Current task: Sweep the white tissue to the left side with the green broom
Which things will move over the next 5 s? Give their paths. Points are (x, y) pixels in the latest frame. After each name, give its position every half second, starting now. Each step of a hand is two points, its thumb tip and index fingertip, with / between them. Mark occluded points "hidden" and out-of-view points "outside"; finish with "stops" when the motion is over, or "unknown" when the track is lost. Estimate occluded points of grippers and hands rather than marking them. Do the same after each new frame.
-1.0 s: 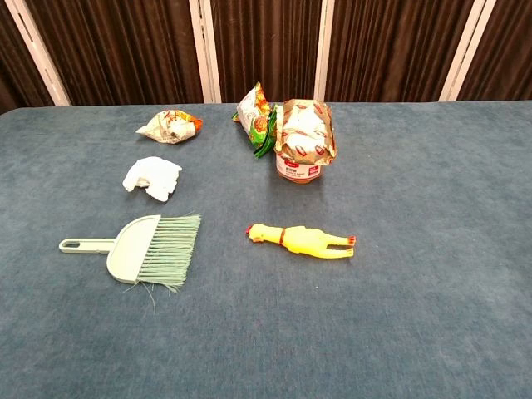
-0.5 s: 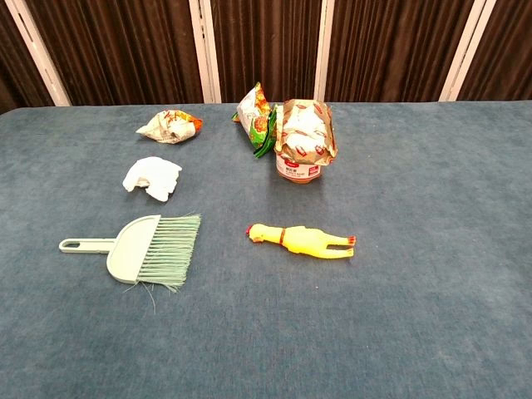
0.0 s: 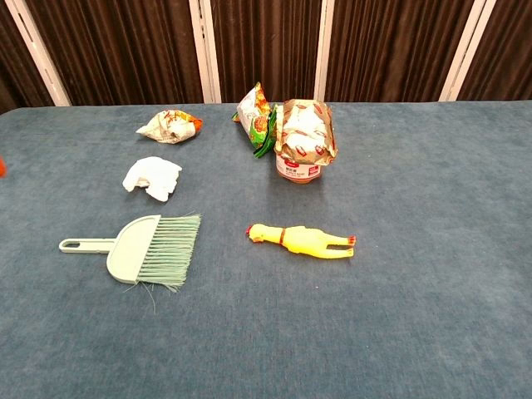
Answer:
green hand broom: (143, 249) (143, 249) (143, 249) (143, 249) (143, 250) (143, 245) (146, 228) (151, 198) (167, 169) (188, 161) (148, 155)
white tissue: (153, 177) (153, 177) (153, 177) (153, 177) (153, 177) (153, 177) (153, 177) (153, 177) (153, 177) (153, 177) (139, 175)
five-fingered robot hand: (0, 208)/(3, 175) (45, 234)/(68, 207) (74, 245)/(98, 222) (86, 253)/(108, 231) (90, 254)/(110, 235) (91, 253)/(109, 235) (93, 242)/(108, 227) (97, 208)/(113, 194) (113, 165)/(129, 154) (141, 144)/(155, 135) (103, 133)/(113, 127)

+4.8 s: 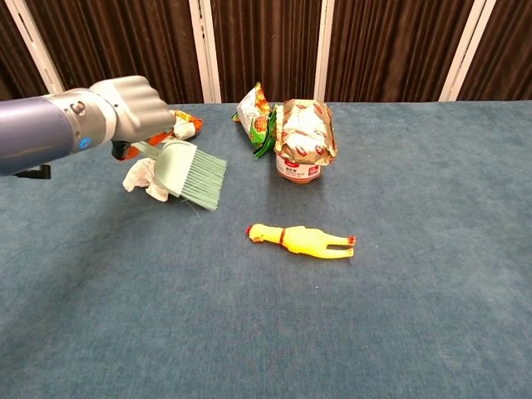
green hand broom: (183, 170) (96, 132) (80, 124) (109, 155) (44, 141) (31, 129) (43, 165) (21, 149) (67, 169) (93, 234) (98, 240)
white tissue: (153, 177) (119, 172) (99, 170) (99, 170) hidden (52, 174) (39, 173) (16, 174) (12, 176) hidden (12, 176)
five-fingered robot hand: (137, 150)/(150, 144) (51, 107)/(58, 101) (34, 99)/(41, 91) (58, 132)/(72, 124) (17, 144)/(32, 136) outside (15, 146)/(31, 137) outside (24, 164)/(26, 153) (59, 224)/(62, 219) outside

